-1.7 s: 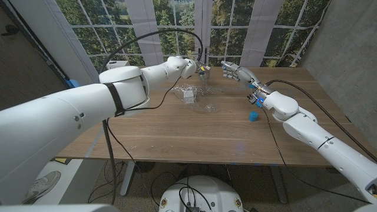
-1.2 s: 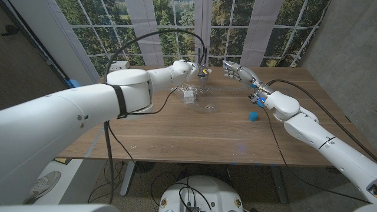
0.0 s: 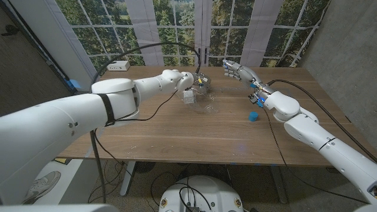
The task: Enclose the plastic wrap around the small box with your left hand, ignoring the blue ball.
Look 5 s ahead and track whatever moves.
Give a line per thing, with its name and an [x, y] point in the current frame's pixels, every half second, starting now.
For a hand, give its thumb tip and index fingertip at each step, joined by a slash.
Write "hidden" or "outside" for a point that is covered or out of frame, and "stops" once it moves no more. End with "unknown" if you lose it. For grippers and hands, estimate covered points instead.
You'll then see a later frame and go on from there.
clear plastic wrap: [196, 98] [196, 99] [197, 100] [196, 100] [196, 100] [192, 102] [185, 105] stops
left robot hand: [204, 92]/[208, 90] [204, 90]/[208, 89] [203, 89]/[206, 89] [198, 90]/[200, 91] [193, 91]/[194, 92] [189, 95]/[190, 95] [186, 98]/[187, 96] [187, 99]/[186, 93] [188, 99]/[185, 90] [187, 97]/[180, 90] [184, 96]/[178, 92]

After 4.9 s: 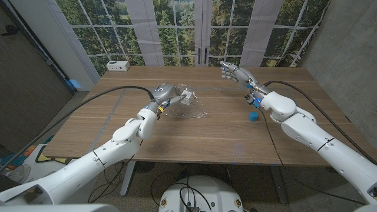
left robot hand: [186, 95]/[178, 92] [179, 99]/[174, 94] [173, 102]/[170, 96] [168, 104]/[166, 99] [167, 106]/[163, 100] [168, 108]/[163, 100] [170, 110]/[164, 100] [171, 111]/[166, 97] [171, 108]/[166, 94] [170, 108]/[165, 98] [171, 111]/[166, 100]

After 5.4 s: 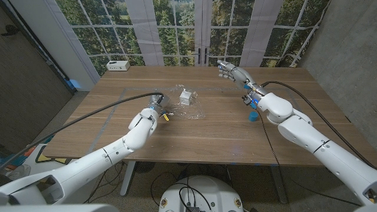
clear plastic wrap: [183, 103] [184, 103] [187, 103] [188, 103] [190, 103] [192, 103] stops
left robot hand: [173, 114]/[168, 101] [174, 114]/[170, 95] [176, 114]/[173, 91] [181, 113]/[179, 86] [186, 112]/[183, 84] [188, 111]/[189, 80] [191, 101]/[187, 78] [192, 94]/[186, 77] [192, 89]/[186, 75] [193, 86]/[187, 74] [197, 87]/[191, 77]

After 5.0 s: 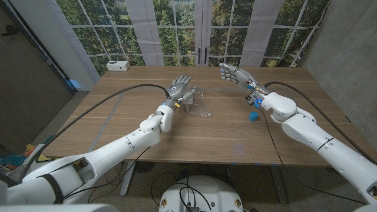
left robot hand: [197, 87]/[191, 77] [201, 94]/[195, 84] [206, 101]/[199, 90] [206, 101]/[199, 90] [205, 94]/[200, 82] [199, 90]/[196, 78] [190, 90]/[189, 77] [184, 88]/[184, 75] [180, 83]/[181, 73] [179, 77]/[177, 71] [179, 74]/[176, 71]

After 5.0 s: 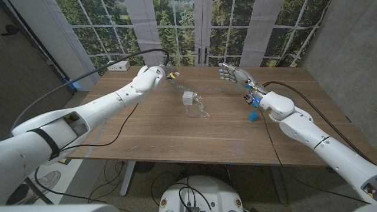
left robot hand: [179, 74]/[176, 71] [182, 78]/[178, 73] [185, 82]/[181, 76] [187, 85]/[184, 79] [189, 88]/[186, 80] [190, 89]/[190, 80] [191, 89]/[194, 83] [190, 91]/[194, 83] [189, 93]/[195, 82] [191, 94]/[196, 86] [190, 92]/[192, 90]

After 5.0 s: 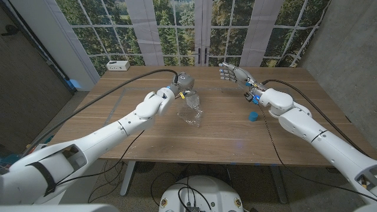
left robot hand: [190, 92]/[192, 90] [192, 94]/[191, 91] [194, 97]/[191, 92] [196, 96]/[191, 91] [197, 90]/[192, 86] [199, 92]/[195, 86] [199, 102]/[201, 92] [198, 110]/[204, 97] [199, 116]/[207, 100] [199, 120]/[209, 104] [199, 120]/[211, 105]

